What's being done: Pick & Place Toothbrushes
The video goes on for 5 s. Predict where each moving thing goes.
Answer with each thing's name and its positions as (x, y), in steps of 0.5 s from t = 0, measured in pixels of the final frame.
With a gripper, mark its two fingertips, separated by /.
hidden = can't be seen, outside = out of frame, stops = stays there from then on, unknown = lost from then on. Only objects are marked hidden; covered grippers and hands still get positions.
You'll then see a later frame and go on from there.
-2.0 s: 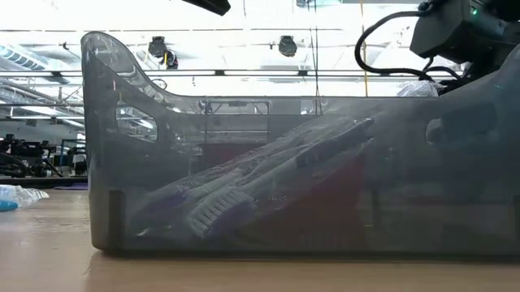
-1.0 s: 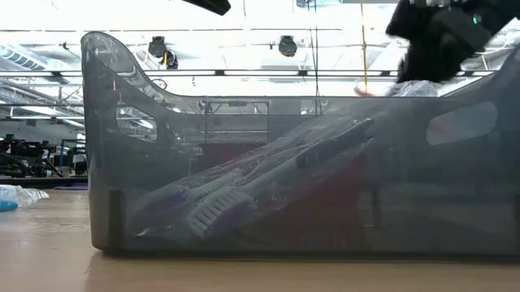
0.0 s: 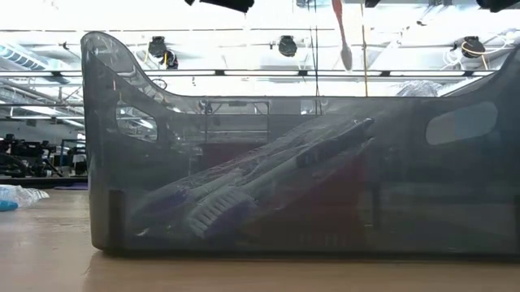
pink toothbrush: (340, 19) (333, 10) (327, 4) (323, 5) (321, 6) (293, 39) (269, 66) (258, 99) (252, 130) hidden hidden
robot's left gripper: (250, 11)/(255, 6) (282, 12)/(287, 5) (310, 3)/outside outside outside (300, 34)/(300, 34) (275, 77)/(275, 77) (268, 101)/(269, 101) (265, 133)/(266, 133) (263, 137)/(266, 136) (263, 135)/(270, 133)
robot's right gripper: outside outside outside outside outside outside (308, 30)/(310, 31) (308, 46)/(310, 47) (316, 72)/(317, 73) (322, 87)/(323, 87) (363, 136)/(363, 136)

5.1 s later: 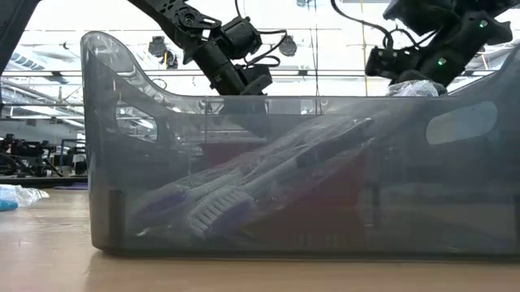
blue and white toothbrush: hidden hidden hidden hidden hidden (362, 85) (334, 31) (326, 10) (326, 5) (321, 24) (310, 50)
robot's left gripper: (264, 134)/(271, 132) (265, 134)/(272, 131) (266, 117)/(273, 113) (267, 110)/(273, 106) (267, 110)/(273, 106) (284, 94)/(289, 87) (314, 41)/(316, 28) (322, 18)/(326, 6) (325, 9)/(325, 7) (322, 24)/(322, 24) (308, 59)/(308, 59)
robot's right gripper: (371, 143)/(371, 143) (412, 164)/(411, 164) (445, 183)/(443, 182) (460, 198)/(459, 197) (427, 167)/(427, 167) (357, 83)/(357, 83) (329, 17)/(329, 17) outside outside (319, 4)/(320, 7) (335, 27)/(336, 32)

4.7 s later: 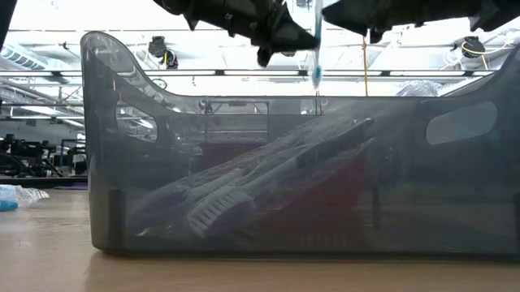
blue and white toothbrush: (318, 36) (305, 59) (275, 81) (273, 98) (275, 112) hidden hidden hidden hidden hidden hidden
blue and white toothbrush: (6, 195) (6, 195) (6, 195) (6, 195) (6, 195) (6, 195) (6, 195) (6, 195) (6, 195) (14, 190) (44, 163)
red bin: (283, 196) (283, 196) (283, 196) (278, 196) (271, 196) stops
robot's left gripper: (316, 44)/(316, 44) (300, 65)/(300, 65) (271, 85)/(271, 85) (263, 110)/(263, 110) (262, 129)/(263, 127) (258, 135)/(262, 128) (153, 129)/(154, 125) (38, 165)/(40, 170) (6, 175)/(8, 179) outside (101, 131)/(101, 131)
robot's right gripper: (323, 12)/(325, 17) (339, 34)/(340, 38) (341, 42)/(341, 46) (342, 46)/(342, 50) stops

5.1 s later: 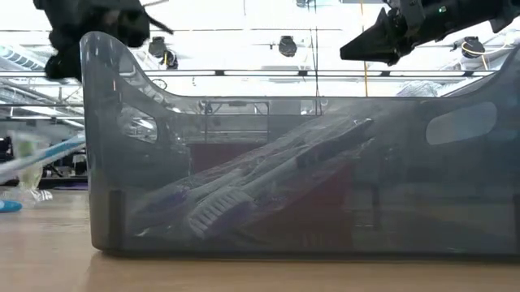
blue and white toothbrush: (54, 152) (206, 83) (197, 45) (208, 23) (249, 52) (243, 56) (243, 53) (245, 55) (244, 56) (245, 56) (241, 61)
robot's left gripper: (120, 111)/(120, 110) (186, 5)/(186, 5) outside outside outside outside outside outside outside outside outside
robot's right gripper: (342, 51)/(342, 55) (311, 29)/(310, 37) (275, 23)/(275, 31) (255, 15)/(256, 23) (254, 10)/(255, 18) (255, 27)/(255, 34) (255, 33)/(256, 40) (254, 14)/(255, 22) (255, 23)/(255, 23) (256, 14)/(256, 14) (275, 18)/(275, 18)

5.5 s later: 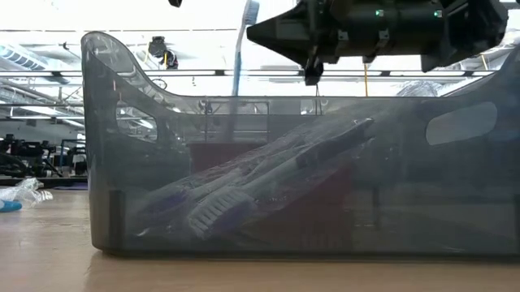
blue and white toothbrush: (238, 67) (236, 77) (238, 83) (245, 95) (253, 108) (260, 120) hidden hidden hidden hidden hidden
robot's right gripper: (250, 35)/(250, 35) (244, 43)/(244, 43) (245, 45)/(245, 47) (244, 40)/(247, 57) (260, 53)/(263, 65) (292, 85)/(293, 91) (328, 73)/(327, 78) (371, 102)/(371, 103) (413, 142)/(412, 142) (439, 169)/(438, 168) (450, 190)/(449, 187)

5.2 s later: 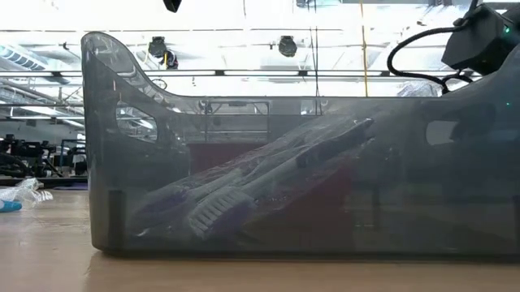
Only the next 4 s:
gray-green toothbrush: hidden hidden (370, 81) (348, 42) (327, 2) (318, 3) (315, 3) (318, 15) (321, 29)
robot's right gripper: (448, 190)/(447, 189) (432, 175)/(432, 175) (362, 74)/(362, 74) outside outside outside outside outside outside

